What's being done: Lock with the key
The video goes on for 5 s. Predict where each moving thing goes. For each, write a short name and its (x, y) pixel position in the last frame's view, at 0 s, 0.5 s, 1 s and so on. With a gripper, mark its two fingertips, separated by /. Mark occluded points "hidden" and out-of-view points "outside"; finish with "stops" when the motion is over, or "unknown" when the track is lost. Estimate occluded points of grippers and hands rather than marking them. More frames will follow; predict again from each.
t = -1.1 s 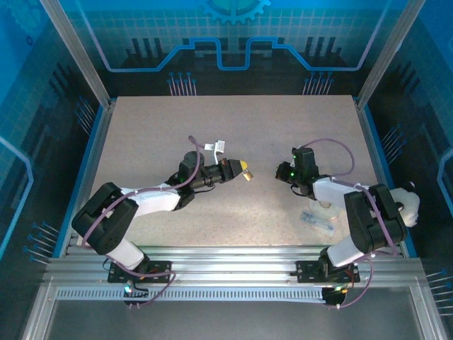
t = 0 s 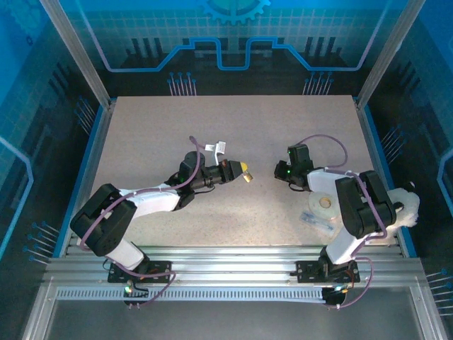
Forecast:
brass padlock: (247, 176) (251, 177) (260, 178) (267, 180) (270, 181) stops
robot's left gripper: (246, 166)/(246, 166) (247, 167)/(247, 167) (256, 167)/(256, 167) (268, 171)/(268, 171) (268, 175)/(268, 175) (271, 173)/(271, 173) (271, 173)/(271, 173) (269, 172)/(270, 172) (266, 170)/(271, 170) (249, 151)/(266, 152) (221, 142)/(246, 145)
robot's right gripper: (278, 170)/(280, 171) (275, 168)/(285, 171) (277, 154)/(300, 159) (291, 161)/(315, 167) (293, 161)/(317, 167) (291, 161)/(314, 167) (289, 162)/(313, 167) (288, 162)/(312, 167) (287, 162)/(311, 167) (285, 163)/(309, 167) (283, 163)/(308, 166)

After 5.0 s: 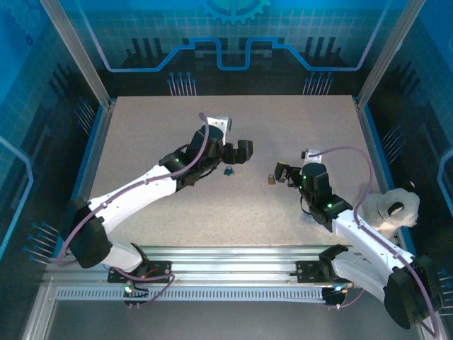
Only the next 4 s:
robot's left gripper: (223, 141)/(248, 144) (192, 143)/(219, 146) (173, 150)/(201, 154) (157, 156)/(185, 155) (153, 159)/(181, 157) (149, 162)/(175, 159) (145, 159)/(170, 158) stops
robot's right gripper: (282, 163)/(307, 166) (286, 156)/(313, 153) (296, 161)/(322, 159) (296, 159)/(322, 158) (294, 158)/(318, 155) stops

